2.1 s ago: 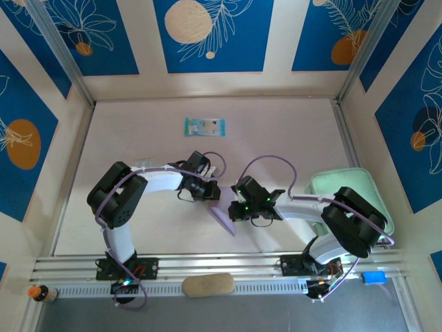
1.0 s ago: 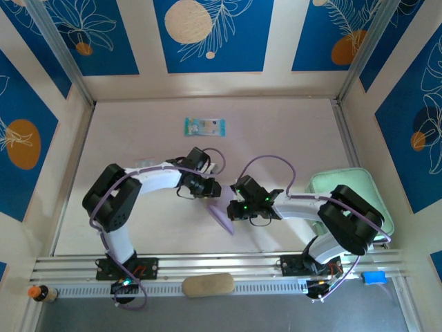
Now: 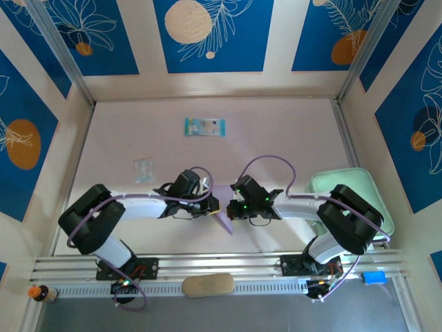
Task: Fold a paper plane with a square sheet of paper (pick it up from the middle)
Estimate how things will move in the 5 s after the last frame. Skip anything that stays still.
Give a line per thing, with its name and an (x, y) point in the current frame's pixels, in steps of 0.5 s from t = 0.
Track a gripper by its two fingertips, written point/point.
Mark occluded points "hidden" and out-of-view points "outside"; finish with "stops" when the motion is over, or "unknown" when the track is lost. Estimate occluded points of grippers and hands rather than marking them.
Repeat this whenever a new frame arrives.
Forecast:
robot's right gripper: (230, 212)/(230, 212) (230, 212)/(230, 212) (230, 212)/(230, 212) (231, 212)/(234, 212) (224, 215)/(225, 215) (217, 223)/(217, 223) (222, 227)/(222, 227) (228, 232)/(228, 232) (229, 222)/(230, 222) (221, 223)/(221, 223) (223, 225)/(223, 225)

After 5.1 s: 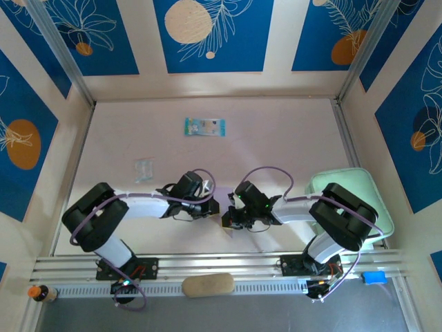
robot's left gripper: (220, 211)/(220, 211) (217, 213)/(217, 213) (207, 205)/(207, 205) (211, 202)/(212, 202) (215, 212)/(215, 212) (215, 212)/(215, 212) (215, 212)/(215, 212) (214, 212)/(214, 212) (213, 211)/(213, 211) (212, 211)/(212, 211) (206, 211)/(212, 209)
robot's right gripper: (223, 225)/(223, 225) (223, 225)/(223, 225) (223, 225)/(223, 225) (223, 225)/(223, 225) (225, 225)/(225, 225) (221, 223)/(221, 223) (227, 229)/(227, 229) (234, 232)/(234, 232) (224, 227)/(225, 227) (239, 237)/(239, 237) (235, 211)/(240, 212)

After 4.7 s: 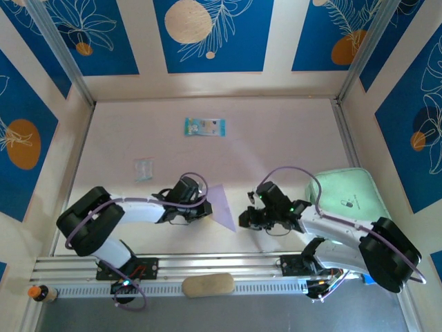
purple paper sheet: (217, 207) (217, 207) (218, 207) (219, 207) (220, 206) (220, 205) (216, 203) (210, 200) stops
robot's left gripper: (211, 212)/(211, 212) (203, 207)/(211, 205) (199, 205)/(207, 202) (200, 206)/(209, 201) (202, 206)/(212, 201) (209, 203)/(214, 200) (206, 199)/(206, 199) (201, 198)/(203, 196) (205, 195)/(209, 193) stops
robot's right gripper: (240, 223)/(241, 224) (232, 212)/(238, 213) (224, 209)/(229, 210) (228, 206)/(229, 206) (231, 205)/(231, 205) (230, 205)/(231, 205) (232, 206)/(239, 207) (228, 218)/(237, 211) (223, 218)/(230, 208) (220, 214)/(227, 206) (222, 212)/(225, 207)

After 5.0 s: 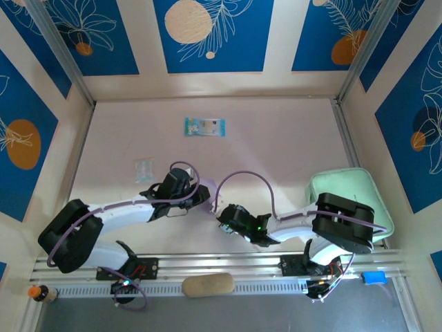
robot's left gripper: (207, 195)/(209, 194) (206, 195)/(209, 194) (205, 195)/(206, 195) (205, 195)/(206, 195) (205, 195)/(206, 195) (203, 196)/(207, 194) (192, 196)/(201, 191) (194, 198)/(199, 194) (197, 196)/(199, 195) (202, 197)/(203, 196) (202, 199)/(203, 198)
robot's right gripper: (222, 212)/(225, 208) (223, 210)/(224, 209) (223, 211)/(225, 209) (223, 210)/(225, 208) (223, 210)/(225, 208) (223, 209)/(223, 209) (218, 210)/(219, 209) (217, 210)/(218, 209) (216, 211)/(217, 211) stops

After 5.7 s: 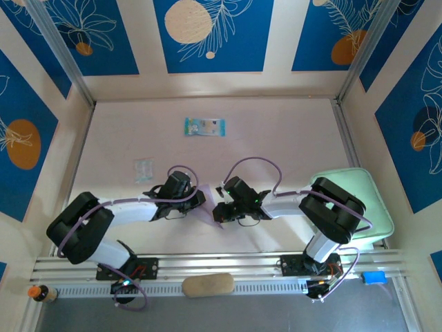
robot's left gripper: (202, 200)/(203, 199) (202, 201)/(204, 200) (203, 202)/(205, 201) (205, 202)/(206, 201) (204, 202)/(207, 201) (202, 199)/(204, 198) (198, 211)/(199, 210) (202, 206)/(203, 205) (208, 204)/(209, 204) stops

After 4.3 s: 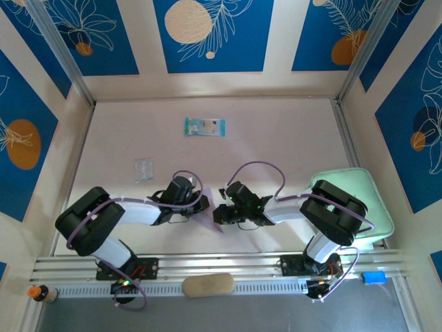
robot's right gripper: (215, 217)/(215, 217) (215, 217)/(215, 217) (216, 221)/(218, 221) (219, 228)/(220, 228) (220, 228)/(221, 228) (220, 224)/(222, 224) (218, 215)/(221, 215) (217, 217)/(218, 218) (218, 221)/(218, 221) (222, 220)/(222, 220) (223, 220)/(225, 220)

